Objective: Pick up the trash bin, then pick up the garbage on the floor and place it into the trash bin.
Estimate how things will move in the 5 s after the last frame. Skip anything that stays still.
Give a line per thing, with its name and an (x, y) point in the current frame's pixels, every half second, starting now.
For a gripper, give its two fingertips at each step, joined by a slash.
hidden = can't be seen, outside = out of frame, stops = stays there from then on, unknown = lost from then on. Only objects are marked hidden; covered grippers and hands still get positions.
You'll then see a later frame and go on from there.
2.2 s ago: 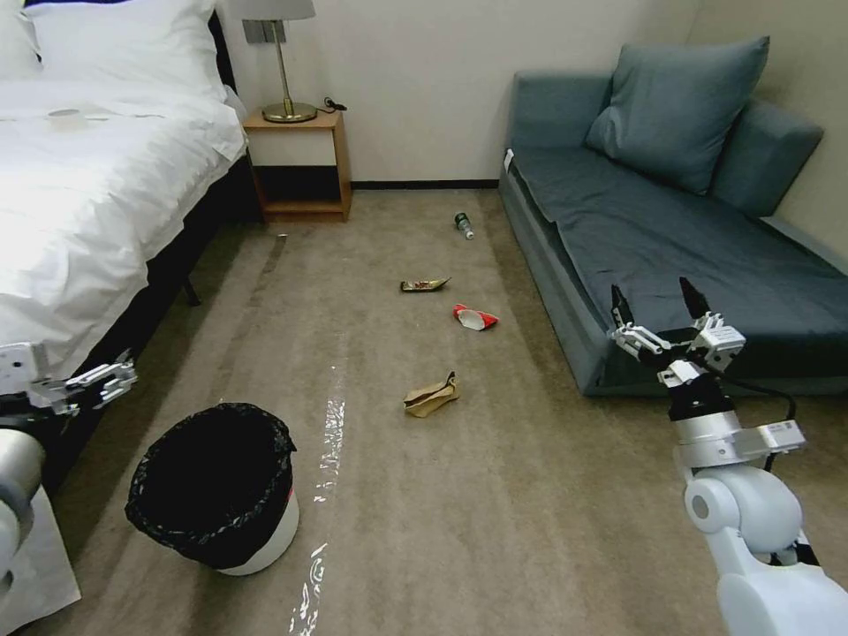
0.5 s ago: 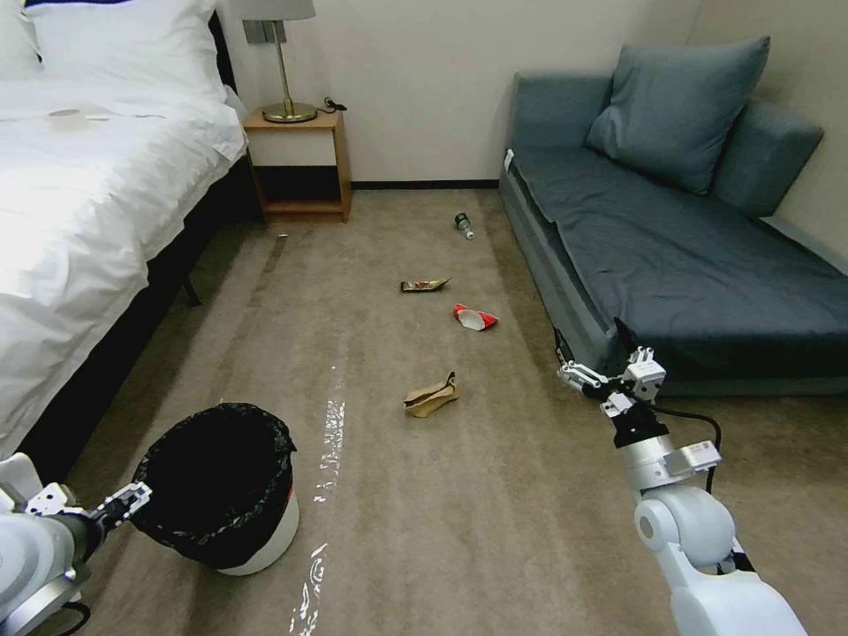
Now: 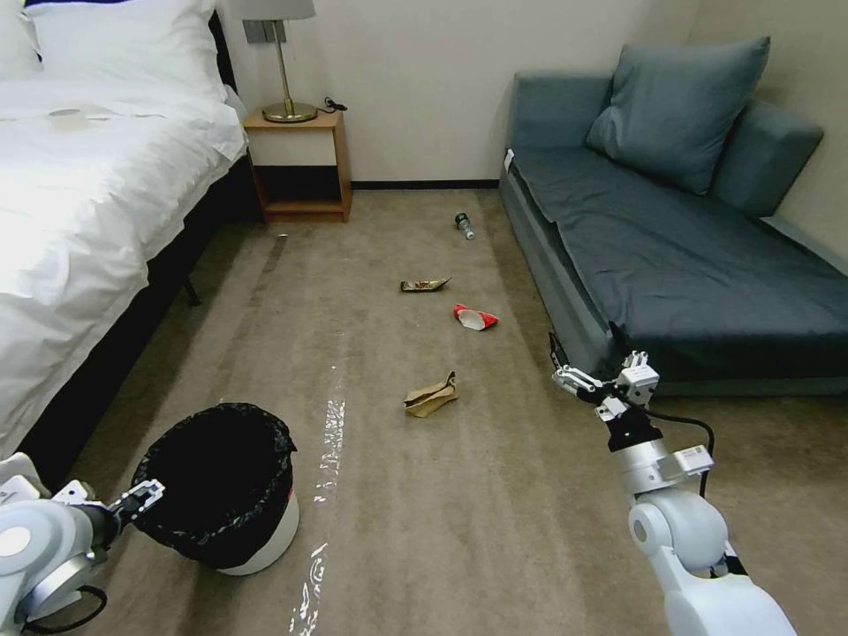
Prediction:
trash bin with black liner: (215, 488) (215, 488) (214, 488) (212, 488) (213, 467) (210, 373) (204, 370) (194, 391) stops
crumpled brown paper bag: (432, 396) (432, 396) (432, 396) (432, 396) (432, 396) (432, 396) (432, 396) (432, 396) (432, 401) (431, 408) (431, 418)
robot's left gripper: (108, 546)/(164, 493) (131, 543)/(180, 492) (140, 539)/(170, 508) (155, 528)/(157, 526) (166, 513)/(166, 513) (126, 370)/(127, 370) (144, 350)/(144, 350) (132, 385)/(132, 385) (135, 387)/(136, 387) stops
robot's right gripper: (611, 324)/(553, 335) (605, 332)/(548, 343) (602, 332)/(545, 343) (603, 334)/(545, 346) (611, 338)/(552, 350) (649, 319)/(589, 319) (674, 311)/(613, 306) (669, 316)/(608, 312) (669, 317)/(608, 314) stops

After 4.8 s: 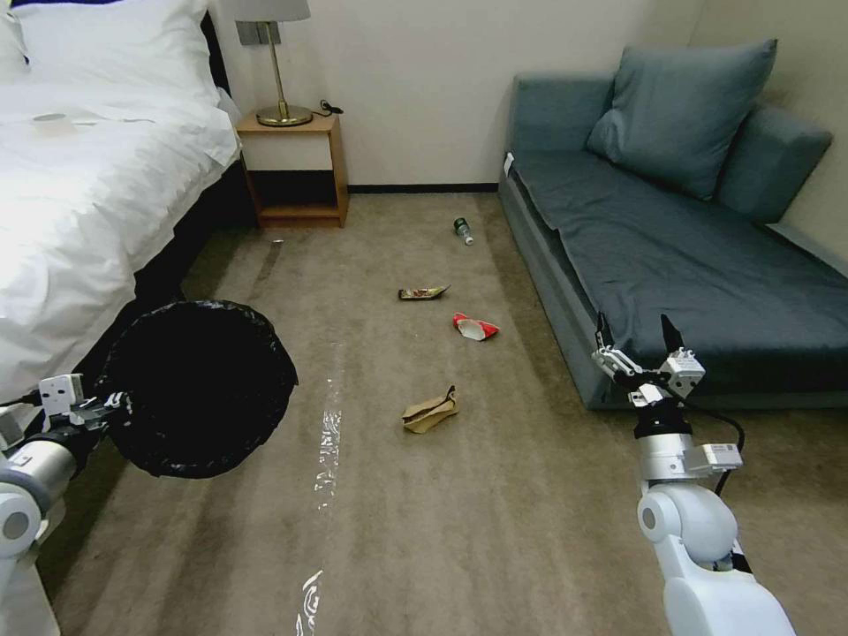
trash bin with black liner: (197, 388) (200, 387) (203, 387) (203, 386) (204, 384) (204, 383) (204, 382) (207, 388) (208, 394) (213, 396) (216, 395)
crumpled brown paper bag: (431, 412) (432, 427) (432, 445) (432, 464) (435, 488) (435, 499) (436, 510) stops
red and white wrapper: (474, 327) (477, 337) (480, 348) (481, 360) (486, 375) (487, 382) (488, 390) stops
robot's right gripper: (664, 318)/(602, 316) (659, 317)/(598, 316) (656, 318)/(595, 318) (655, 318)/(594, 318) (654, 318)/(593, 318) (647, 318)/(586, 321) (556, 330)/(519, 386) (421, 419)/(422, 481) (417, 460)/(435, 511) (422, 475)/(443, 521) (431, 479)/(452, 523)

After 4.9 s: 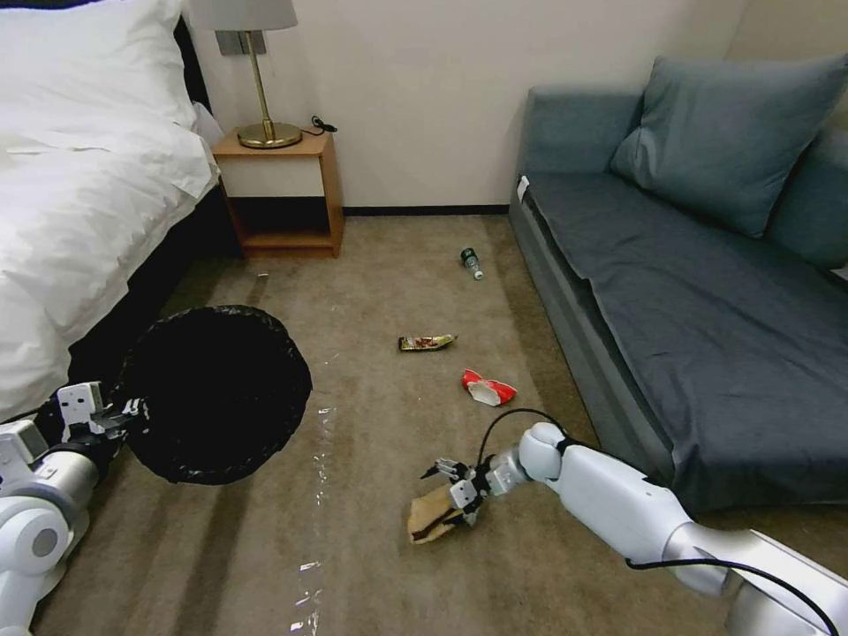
trash bin with black liner: (216, 395) (218, 393) (221, 392) (224, 391) (227, 392) (223, 392) (232, 401) (237, 403) (243, 403) stops
crumpled brown paper bag: (437, 511) (435, 511) (433, 511) (428, 510) (433, 501) (511, 370) (454, 285) (299, 346) (234, 348) (213, 372) (229, 381)
robot's left gripper: (151, 389)/(151, 389) (154, 390)/(154, 390) (155, 387)/(155, 386) (159, 385)/(160, 385) (162, 386)/(163, 386) (159, 389)/(160, 389) (164, 401)/(164, 400) (174, 406)/(174, 406) (181, 404)/(182, 404) stops
robot's right gripper: (424, 478)/(446, 522) (437, 480)/(458, 525) (432, 484)/(452, 527) (429, 496)/(439, 520) (436, 506)/(436, 506) (518, 380)/(518, 380) (478, 279)/(477, 280) (315, 351)/(315, 351) (238, 352)/(238, 352) (225, 377)/(225, 377) (238, 379)/(238, 381)

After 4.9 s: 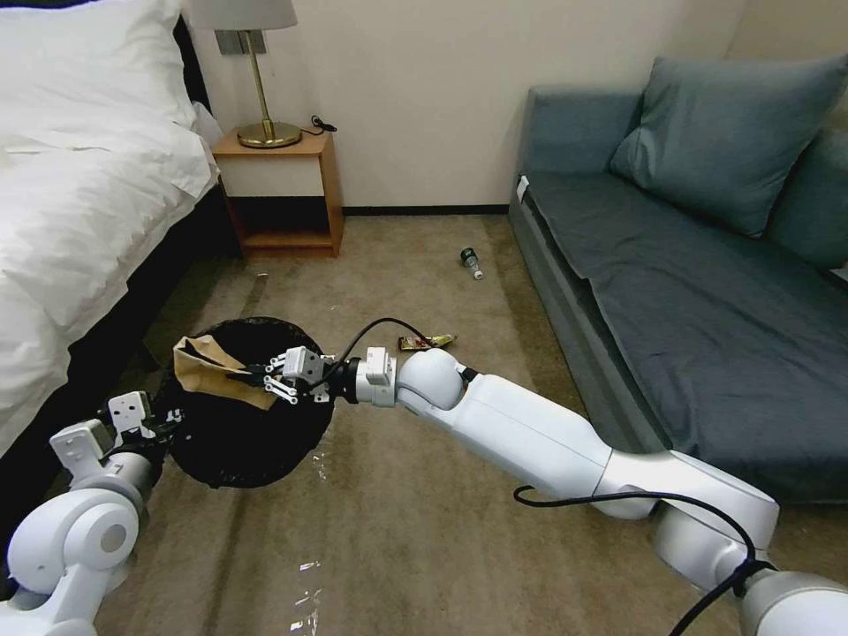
crumpled brown paper bag: (223, 372) (254, 417) (254, 417) (256, 417) (266, 420) (263, 420) (261, 420) stops
red and white wrapper: hidden hidden hidden (488, 390) (488, 390) (488, 390) (488, 390) (489, 395) (490, 404) (492, 413) (495, 432)
robot's right gripper: (233, 376)/(233, 376) (243, 365)/(237, 394) (311, 217)/(276, 281) (510, 217)/(454, 229) (570, 312)/(517, 313) (564, 336)/(511, 339) (557, 342)/(505, 345) (551, 343)/(500, 347) (545, 346)/(494, 351) (541, 347)/(491, 353) (536, 350)/(485, 356)

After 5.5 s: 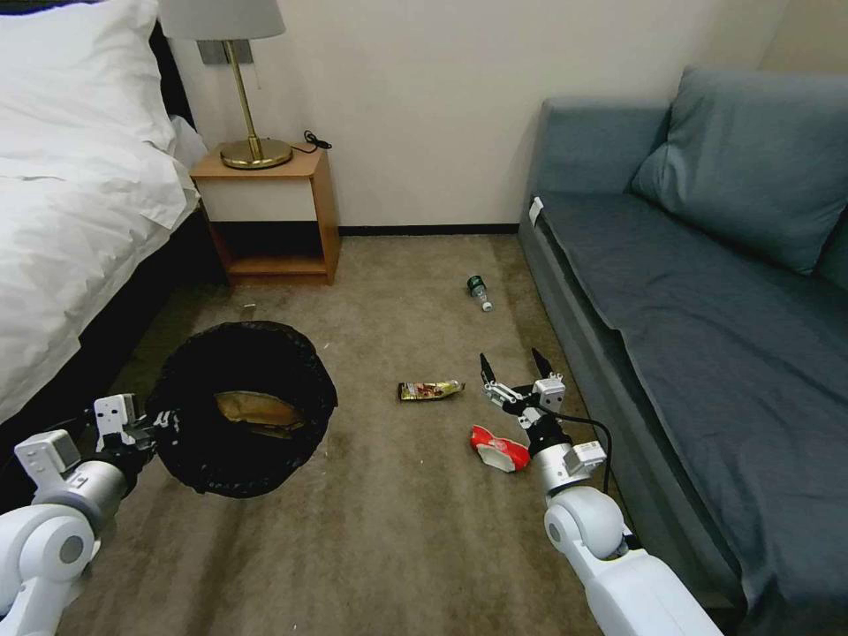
trash bin with black liner: (244, 408) (244, 408) (242, 407) (242, 403) (246, 401) (250, 398) (254, 396) stops
crumpled brown paper bag: (258, 412) (260, 412) (258, 411) (258, 407) (262, 405) (266, 402) (270, 400) stops
red and white wrapper: (498, 450) (502, 474) (506, 501) (507, 500) (507, 500) (507, 500) (507, 500) (507, 500) (507, 500) (506, 500) (505, 487)
robot's left gripper: (183, 402)/(183, 402) (184, 401)/(184, 401) (183, 401)/(184, 401) (182, 398)/(183, 398) (190, 395)/(190, 395) (192, 396)/(192, 396) (197, 391)/(197, 391) stops
robot's right gripper: (533, 352)/(483, 358) (535, 354)/(485, 361) (530, 355)/(480, 364) (528, 332)/(482, 353) (545, 391)/(523, 431) (547, 457)/(523, 496) (508, 488)/(486, 529) (484, 496)/(461, 536) (508, 490)/(486, 528) (518, 483)/(496, 518) (515, 491)/(498, 516)

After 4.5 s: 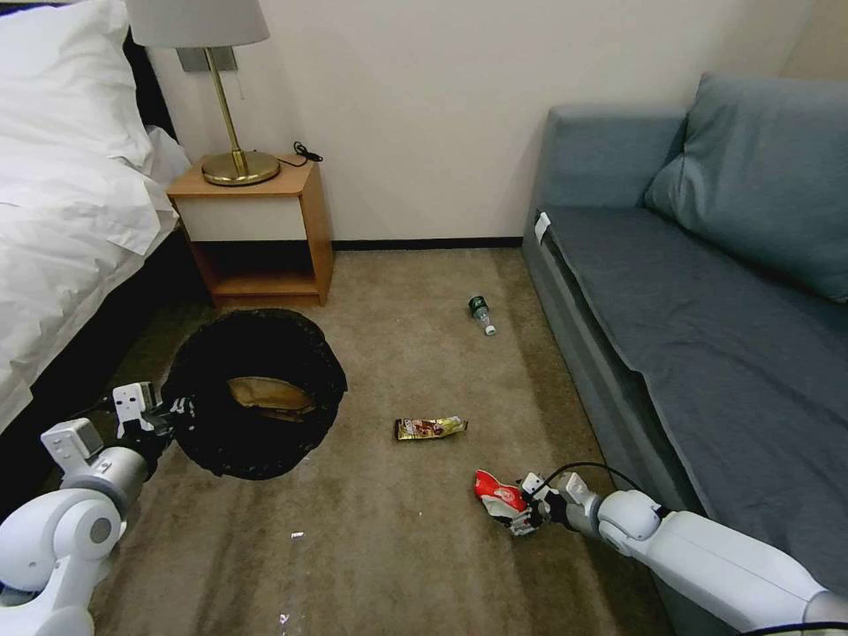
trash bin with black liner: (254, 394) (256, 394) (258, 394) (254, 397) (253, 403) (261, 408) (267, 412) (273, 412) (278, 413) stops
crumpled brown paper bag: (270, 397) (271, 397) (273, 396) (268, 401) (266, 408) (273, 413) (280, 416) (285, 416) (289, 417) (287, 420) (286, 423)
red and white wrapper: (506, 500) (505, 487) (504, 474) (498, 381) (452, 309) (352, 351) (267, 386) (259, 395) (265, 404) (271, 423) (277, 442)
robot's left gripper: (197, 388)/(197, 388) (196, 385)/(197, 385) (199, 385)/(199, 385) (200, 388)/(201, 388) (195, 401)/(196, 401) (206, 406)/(206, 406) (213, 407)/(213, 407) stops
robot's right gripper: (518, 483)/(496, 518) (515, 491)/(498, 516) (508, 496)/(504, 501) (502, 394)/(502, 394) (454, 287)/(454, 287) (330, 351)/(330, 352) (272, 398)/(272, 398) (272, 407)/(272, 408) (278, 382)/(266, 408) (280, 359)/(255, 416) (254, 384)/(252, 451)

